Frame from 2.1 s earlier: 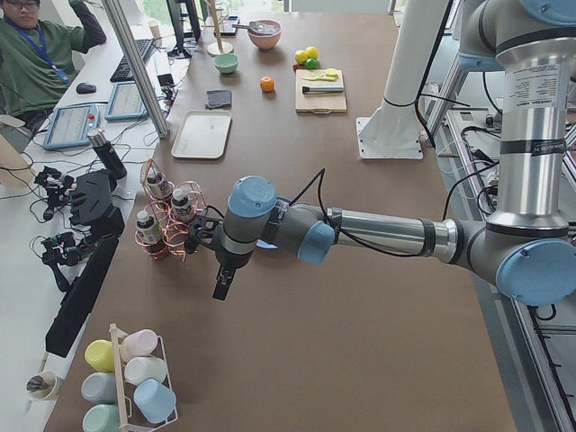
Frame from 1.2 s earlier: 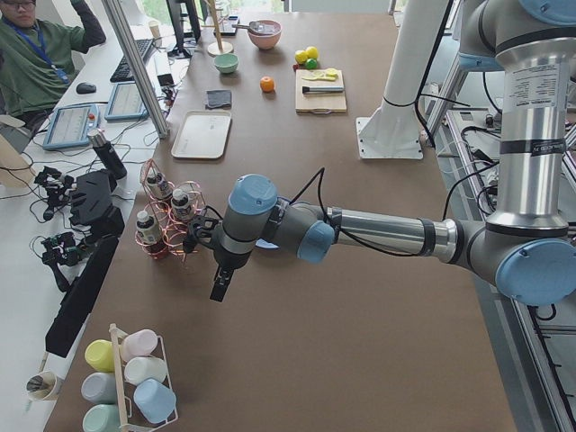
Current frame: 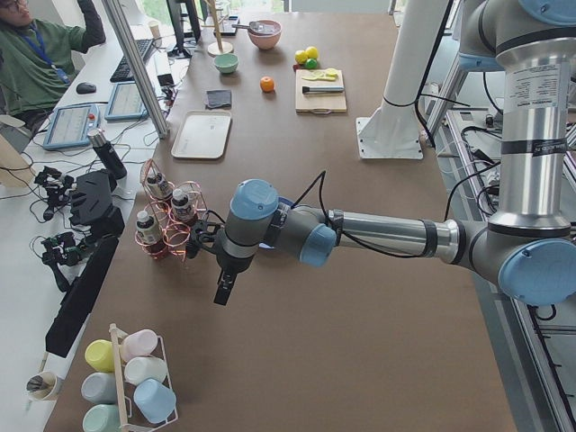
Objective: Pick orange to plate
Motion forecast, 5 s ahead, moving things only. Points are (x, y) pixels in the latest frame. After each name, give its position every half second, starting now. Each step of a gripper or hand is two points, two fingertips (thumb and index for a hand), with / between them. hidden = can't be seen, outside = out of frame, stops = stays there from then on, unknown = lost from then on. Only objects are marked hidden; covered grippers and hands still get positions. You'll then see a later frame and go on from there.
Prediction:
robot's left gripper: (219, 301)/(229, 271) (218, 300)/(228, 270) (220, 306)/(229, 275) (221, 307)/(230, 277) (222, 308)/(231, 277) (222, 307)/(231, 276) (222, 306)/(231, 275) (222, 306)/(231, 275) (222, 306)/(231, 275) (229, 289)/(235, 259) (243, 261)/(245, 234)

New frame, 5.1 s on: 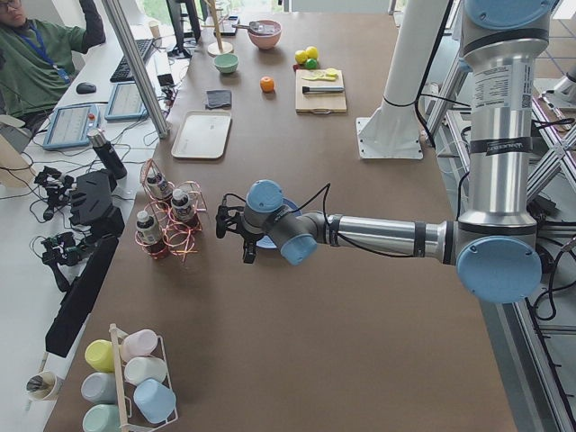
blue plate: (271, 222) (271, 222) (271, 222) (268, 217) (265, 210) (256, 186) (252, 163) (267, 143) (279, 129) (283, 131) (286, 132)
robot's left gripper: (247, 258)/(248, 231) (262, 256)/(263, 232) (264, 259)/(265, 237) (264, 246)/(264, 243) (264, 235)/(264, 234) (249, 209)/(249, 208) (259, 181)/(259, 180) (277, 149)/(277, 148) (289, 147)/(289, 146) (288, 149)/(287, 145) (283, 151)/(279, 133)
robot's right gripper: (279, 6)/(279, 0) (279, 5)/outside (279, 5)/outside (279, 5)/outside (279, 5)/outside (274, 6)/(274, 1) (264, 23)/(266, 18) (260, 42)/(263, 35) (260, 51)/(263, 44) (261, 56)/(263, 49) (265, 72)/(267, 63)

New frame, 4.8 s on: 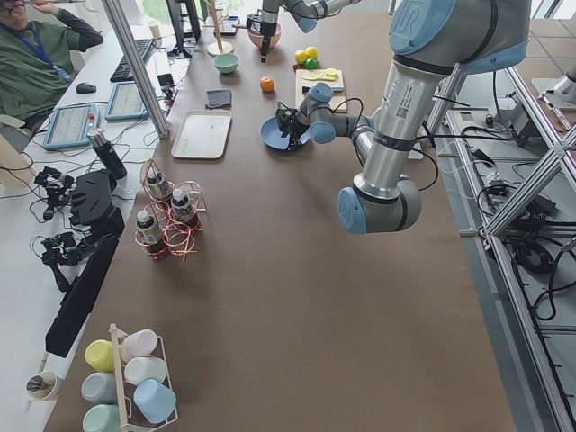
robot's left gripper: (285, 152)/(281, 137) (281, 150)/(277, 132) (281, 150)/(276, 132) (281, 151)/(276, 132) (275, 154)/(271, 136) (259, 174)/(261, 156) (250, 181)/(252, 163) (248, 185)/(249, 167) (247, 185)/(249, 167) (247, 185)/(248, 167) (243, 179)/(245, 161)
robot's right gripper: (263, 66)/(266, 57) (266, 79)/(268, 69) (264, 87)/(265, 77) (263, 89)/(264, 81) (260, 88)/(262, 80) (271, 105)/(273, 98) (283, 127)/(283, 118) (280, 133)/(281, 124) (280, 135)/(281, 125) (277, 134)/(279, 122) (269, 105)/(272, 94)

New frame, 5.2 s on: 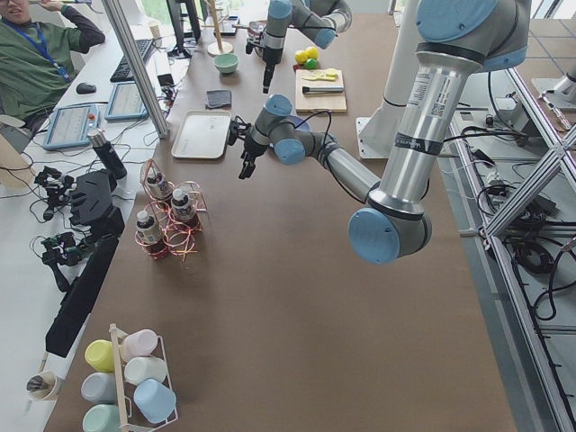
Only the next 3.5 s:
hand on the right: (39, 4)/(40, 0) outside outside outside outside (57, 1)/(60, 0) (55, 2)/(56, 0) (52, 3)/(53, 0)
robot's left gripper: (239, 179)/(241, 160) (230, 196)/(232, 176) (215, 242)/(223, 218) (223, 291)/(234, 263) (233, 307)/(243, 277) (236, 311)/(245, 281) (239, 314)/(248, 284) (239, 319)/(247, 288)
robot's right gripper: (263, 89)/(266, 78) (253, 50)/(253, 39) (262, 21)/(260, 12) (276, 3)/outside outside stops

